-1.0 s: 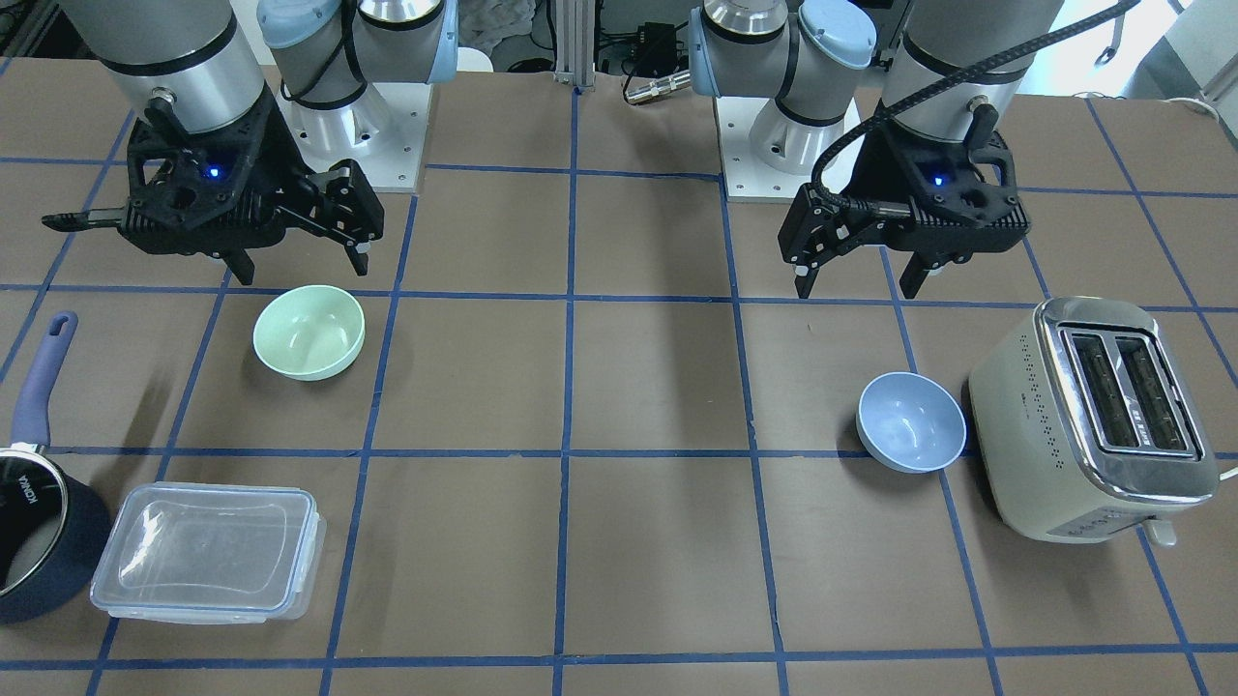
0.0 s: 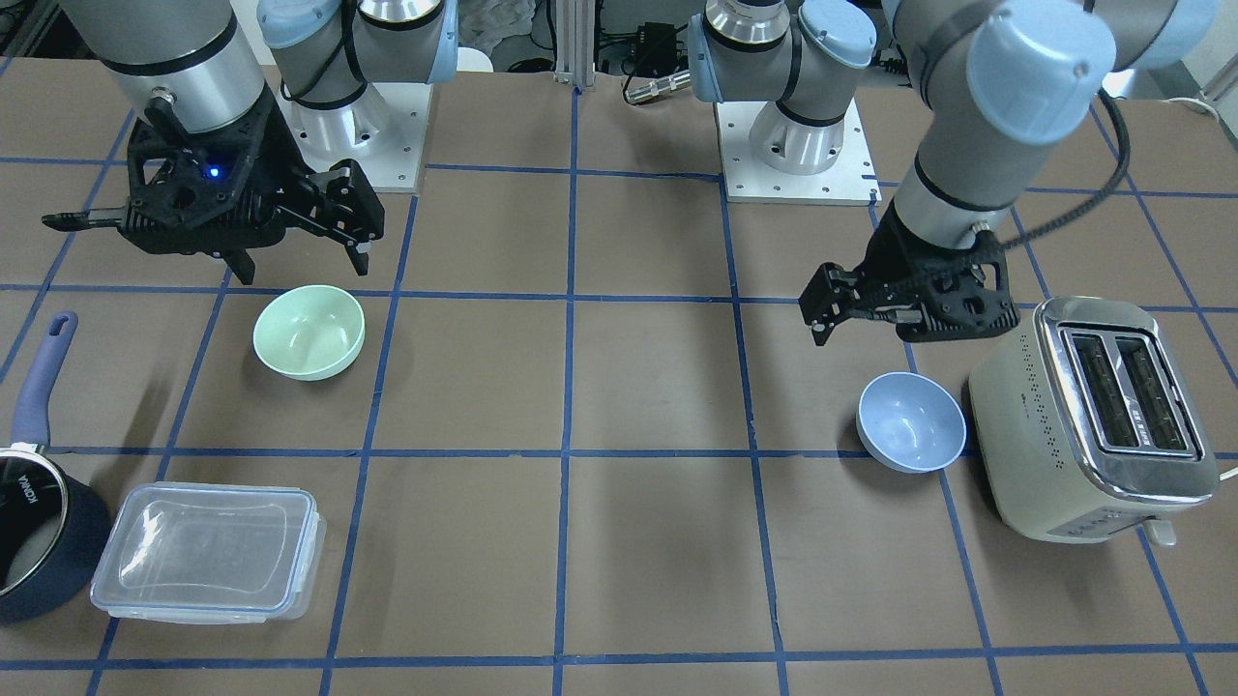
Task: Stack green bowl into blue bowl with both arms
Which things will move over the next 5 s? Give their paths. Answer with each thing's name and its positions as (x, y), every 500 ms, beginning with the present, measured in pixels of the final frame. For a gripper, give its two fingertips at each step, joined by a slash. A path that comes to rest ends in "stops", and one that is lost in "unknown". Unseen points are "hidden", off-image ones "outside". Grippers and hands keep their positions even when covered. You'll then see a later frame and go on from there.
green bowl: (309, 333) (309, 333) (309, 333) (309, 333) (309, 333) (309, 333) (313, 346) (316, 361) (336, 376) (443, 393) (551, 410)
blue bowl: (911, 421) (911, 421) (911, 422) (911, 424) (848, 416) (674, 392) (633, 404) (597, 419) (567, 431) stops
robot's left gripper: (903, 334)/(821, 341) (921, 398)/(850, 404) (906, 420)/(842, 426) (889, 438)/(860, 440) (814, 431)/(811, 431) (622, 404)/(618, 405) (558, 423)/(555, 423) (532, 437)/(527, 438) (569, 426)/(500, 432) (722, 353)/(629, 348) (872, 261)/(777, 256)
robot's right gripper: (361, 269)/(257, 277) (361, 269)/(258, 277) (350, 271)/(247, 278) (246, 284)/(147, 288) (233, 310)/(150, 312) (287, 326)/(217, 326) (290, 337)/(253, 337) (266, 355)/(262, 355) (285, 381)/(281, 381) (418, 404)/(414, 404) (507, 409)/(503, 409)

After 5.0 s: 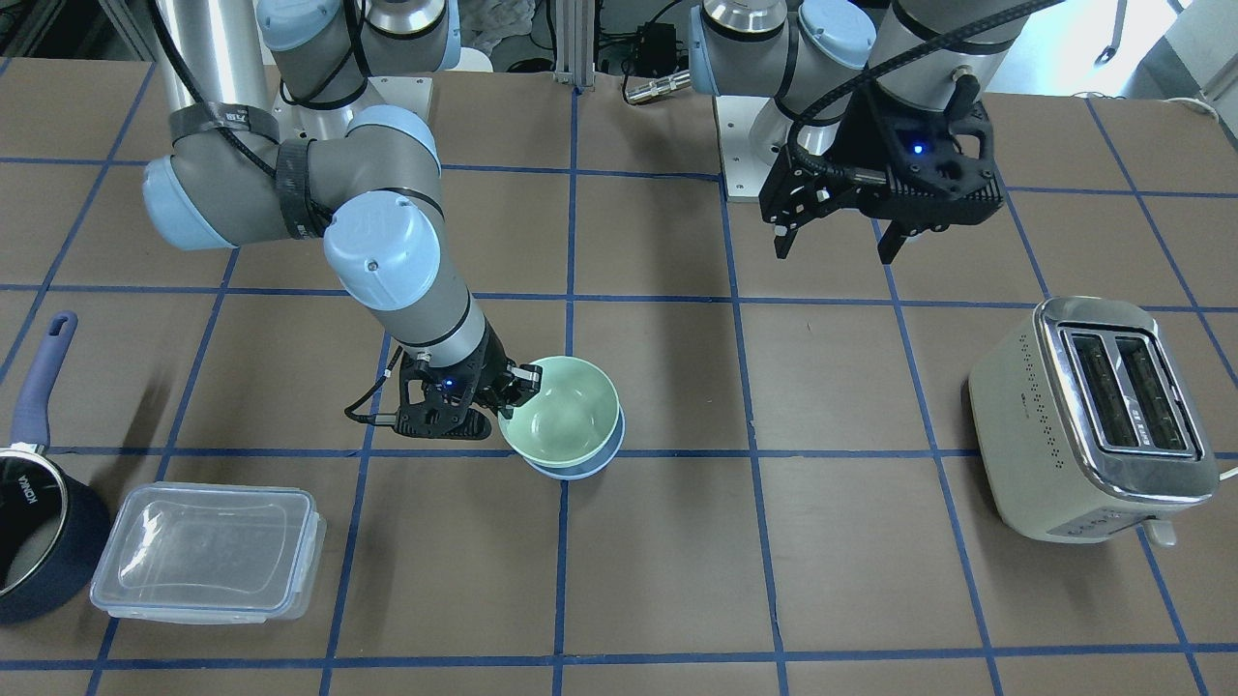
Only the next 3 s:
robot's left gripper: (876, 259)/(781, 254) (903, 254)/(805, 251) stops
robot's right gripper: (507, 410)/(504, 409) (514, 418)/(507, 417) (520, 414)/(459, 411) (423, 359)/(332, 349) (317, 292)/(215, 287) (309, 267)/(205, 263) (311, 263)/(206, 259)

